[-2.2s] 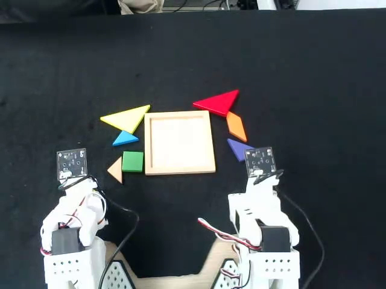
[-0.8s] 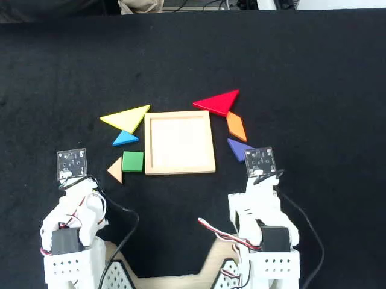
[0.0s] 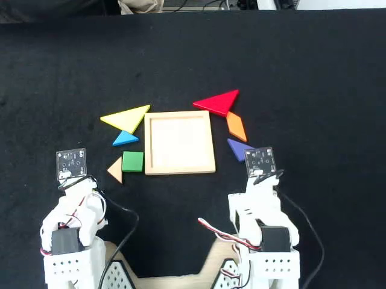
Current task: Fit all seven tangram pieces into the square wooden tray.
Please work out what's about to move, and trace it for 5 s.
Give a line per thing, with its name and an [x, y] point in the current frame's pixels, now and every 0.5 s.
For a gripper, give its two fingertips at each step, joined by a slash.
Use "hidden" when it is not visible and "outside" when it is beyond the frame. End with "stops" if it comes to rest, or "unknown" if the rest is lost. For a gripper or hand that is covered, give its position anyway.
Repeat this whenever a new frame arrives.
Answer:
left gripper: [88, 196]/[93, 196] [88, 196]/[93, 196] [88, 196]/[93, 196] [88, 196]/[93, 196] [88, 196]/[93, 196] [88, 196]/[93, 196] [84, 170]/[89, 170] [80, 144]/[85, 143] [76, 119]/[81, 117] [96, 125]/[111, 125] [96, 127]/[112, 126]
right gripper: [251, 194]/[256, 194] [251, 194]/[256, 194] [251, 194]/[256, 194] [251, 194]/[256, 194] [251, 194]/[256, 194] [251, 194]/[256, 194] [253, 170]/[258, 169] [255, 145]/[261, 144] [258, 121]/[264, 119] [259, 114]/[271, 109] [239, 94]/[251, 78]

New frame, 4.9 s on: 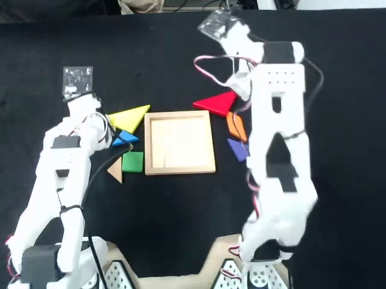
red large triangle: [219, 102] [219, 102] [219, 102] [215, 102] [215, 101] [214, 99] [213, 97] [212, 97] [214, 105] [218, 119] [219, 120]
orange parallelogram: [236, 126] [236, 126] [236, 126] [236, 128] [236, 128] [236, 128] hidden [252, 131] stops
left gripper: [96, 126]/[112, 126] [96, 129]/[112, 128] [95, 128]/[111, 122] [86, 128]/[101, 118] [86, 128]/[101, 116] stops
right gripper: [241, 90]/[255, 76] [232, 107]/[235, 87] [224, 112]/[224, 92] [221, 114]/[221, 93] [223, 112]/[223, 93] [227, 112]/[228, 94] [238, 115]/[239, 99] [234, 101]/[238, 87] [228, 103]/[236, 91] [232, 105]/[240, 90] [236, 100]/[247, 83]

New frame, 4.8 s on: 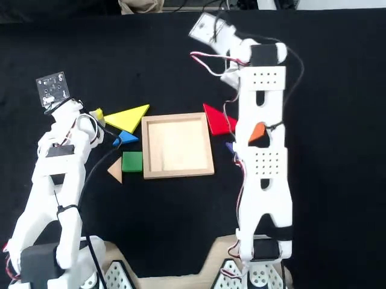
red large triangle: [219, 120] [219, 120] [221, 120] [241, 122] [242, 122] [240, 121] [227, 119] [229, 110] [203, 123] [193, 147] hidden
orange parallelogram: [251, 132] [251, 132] [251, 134] [250, 135] [250, 136] [250, 136] [254, 137] [258, 137] stops
right gripper: [241, 88]/[252, 73] [228, 118]/[239, 98] [223, 131]/[234, 111] [220, 132]/[227, 113] [218, 132]/[227, 114] [218, 132]/[227, 115] [222, 130]/[230, 115] [229, 120]/[235, 107] [202, 133]/[206, 118] [189, 156]/[188, 139] [182, 159]/[179, 143]

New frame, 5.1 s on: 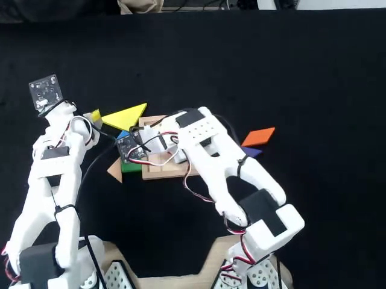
red large triangle: hidden [183, 150] hidden [168, 151] [165, 147] [162, 143] [159, 141] [156, 142] [153, 143] [150, 144] [151, 137]
square wooden tray: [175, 146] [175, 146] [175, 146] [174, 145] [172, 141] [170, 137] [169, 134] stops
yellow large triangle: [125, 117] [125, 117] [125, 117] [125, 117] [122, 116] [120, 115] stops
right gripper: [181, 158]/[177, 143] [180, 159]/[176, 144] [177, 157]/[174, 141] [174, 157]/[170, 140] [177, 149]/[174, 134] [180, 142]/[179, 128] [181, 136]/[181, 123] [174, 135]/[174, 122] [167, 133]/[167, 122] [162, 138]/[161, 126] [159, 140]/[158, 129]

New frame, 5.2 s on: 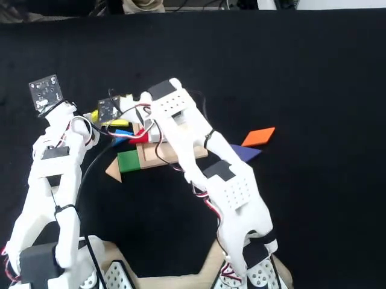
red large triangle: [151, 132] [151, 132] [152, 138] [152, 144] [151, 144] hidden hidden hidden hidden [154, 134] [150, 130]
left gripper: [81, 130]/[98, 112] [81, 130]/[98, 112] [81, 130]/[98, 112] [81, 130]/[98, 112] [81, 130]/[98, 112] [77, 131]/[93, 112] [73, 131]/[89, 111] [74, 131]/[90, 111] stops
right gripper: [158, 137]/[157, 126] [167, 125]/[168, 115] [158, 122]/[159, 112] [149, 119]/[149, 108] [154, 144]/[153, 134] [153, 161]/[154, 151] [148, 160]/[151, 149] [153, 151]/[156, 140] [157, 142]/[161, 131] [162, 132]/[166, 122] [166, 131]/[170, 122]

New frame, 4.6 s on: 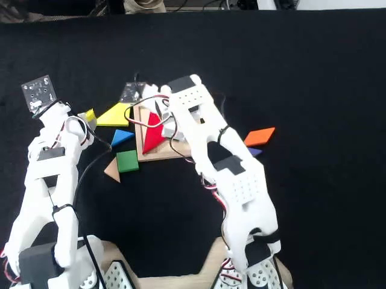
red large triangle: [153, 134] [150, 129] [149, 129] [149, 129] [149, 129] [149, 129] [149, 129] [149, 129] [150, 131] [154, 139] [158, 148]
square wooden tray: [168, 129] [168, 129] [168, 129] [168, 129] [168, 129] [168, 129] [168, 129] [168, 129] [169, 130] [173, 138] [177, 145]
left gripper: [76, 131]/[92, 111] [76, 131]/[92, 111] [76, 131]/[92, 111] [76, 131]/[92, 111] [76, 131]/[92, 111] [76, 131]/[92, 111] [82, 130]/[99, 111] stops
right gripper: [168, 136]/[173, 126] [165, 130]/[169, 120] [163, 128]/[167, 118] [161, 129]/[165, 119] [163, 127]/[168, 117] [184, 110]/[190, 102] [193, 110]/[201, 105] [189, 111]/[197, 105] [186, 115]/[194, 110] [189, 119]/[197, 115] [192, 123]/[200, 119]

